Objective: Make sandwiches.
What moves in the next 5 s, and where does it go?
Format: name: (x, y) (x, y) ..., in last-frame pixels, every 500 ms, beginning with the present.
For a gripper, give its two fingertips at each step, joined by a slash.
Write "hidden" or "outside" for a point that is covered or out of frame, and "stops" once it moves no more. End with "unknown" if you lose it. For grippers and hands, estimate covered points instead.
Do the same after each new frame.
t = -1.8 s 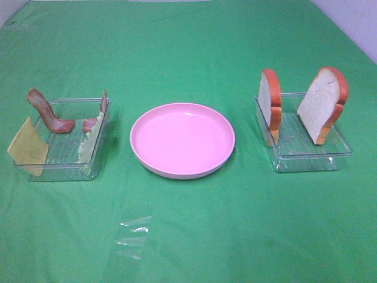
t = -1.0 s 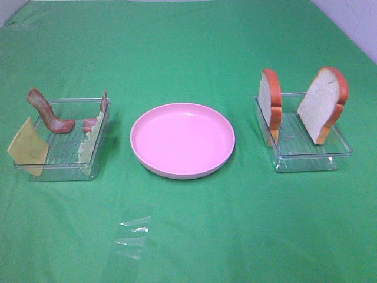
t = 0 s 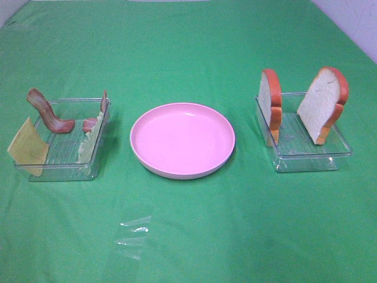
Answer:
bread slice: (270, 107) (270, 107) (270, 107) (270, 107) (270, 107) (272, 107) (276, 108) (280, 103) (276, 75) (230, 77) (180, 105)
right gripper: outside (292, 50)/(345, 58) (266, 68)/(313, 73) (248, 88)/(290, 89) (252, 101)/(286, 100) (261, 102)/(282, 99) (270, 102)/(287, 98) (277, 98)/(293, 92) (275, 69)/(292, 62) (231, 70)/(247, 68) (181, 98)/(195, 101)

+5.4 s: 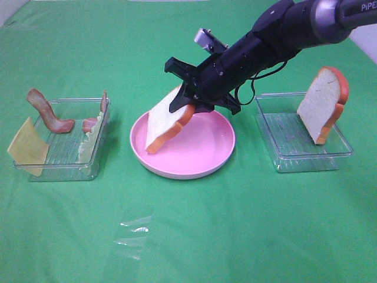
bread slice: (171, 118) (176, 122) (182, 126) (188, 131) (191, 139) stops
right gripper: (171, 111)/(186, 114) (174, 113)/(199, 117) (177, 115)/(212, 120) (182, 116)/(226, 122) (229, 88)/(278, 89) (314, 73)/(351, 75) outside outside outside outside outside

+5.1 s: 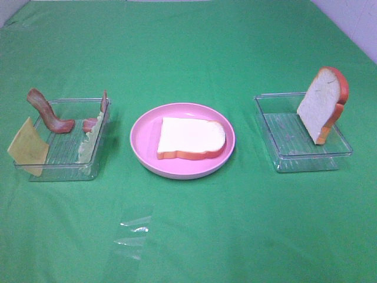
lettuce leaf: (90, 142) (90, 142) (90, 142) (90, 142) (90, 142) (90, 142) (90, 141) (91, 139) (94, 115) (141, 99) (191, 96)
left gripper: outside outside outside (12, 104)/(73, 114) (54, 119)/(112, 130) (69, 134)/(110, 143) (81, 135)/(100, 140) (89, 135)/(98, 136) (90, 111)/(94, 111) (136, 94)/(140, 94) (185, 92)/(189, 91)

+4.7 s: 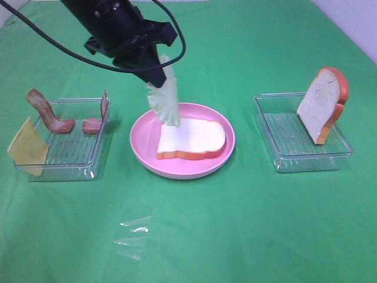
lettuce leaf: (164, 91) (215, 101) (224, 119) (200, 128) (190, 135) (188, 135) stops
left gripper: (157, 87)/(161, 86) (209, 97)/(214, 95) (219, 114)/(223, 113) (186, 123)/(191, 122) (180, 123)/(186, 124) (119, 101)/(138, 102) (57, 80)/(90, 80) (0, 63)/(45, 63) (5, 98)/(52, 96) (18, 107)/(57, 106) (29, 109)/(50, 108)

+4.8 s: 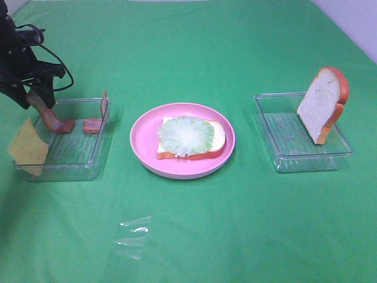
bacon strip: (49, 113) (49, 113) (50, 114) (52, 110) (74, 71) (140, 52) (207, 77) (225, 107) (215, 126) (194, 132) (185, 134)
left gripper: (27, 109)/(51, 108) (32, 109)/(48, 108) (41, 108)/(45, 107) (41, 100)/(45, 98) (65, 60)/(69, 58) (132, 38)/(136, 36) (201, 64)/(206, 62) (222, 97)/(227, 95) (210, 118)/(215, 116) (178, 122)/(189, 122) (157, 120)/(199, 124)

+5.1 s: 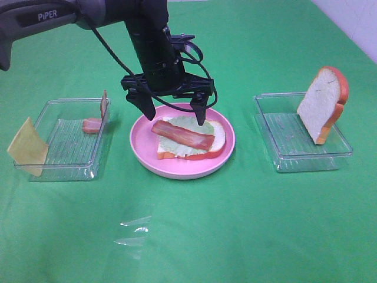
bacon strip: (98, 116) (98, 116) (98, 116) (98, 116) (98, 116) (98, 115) (99, 113) (109, 95) (167, 68) (207, 91) (225, 111)
left gripper: (151, 120)/(201, 125) (124, 72)/(179, 81) (74, 71)/(129, 76) (74, 101)/(126, 106) (83, 105)/(120, 108) (91, 103)/(115, 104) (99, 100)/(111, 101) (115, 78)/(118, 78) (157, 52)/(161, 51) (203, 75)/(207, 74) (216, 95)/(221, 94)

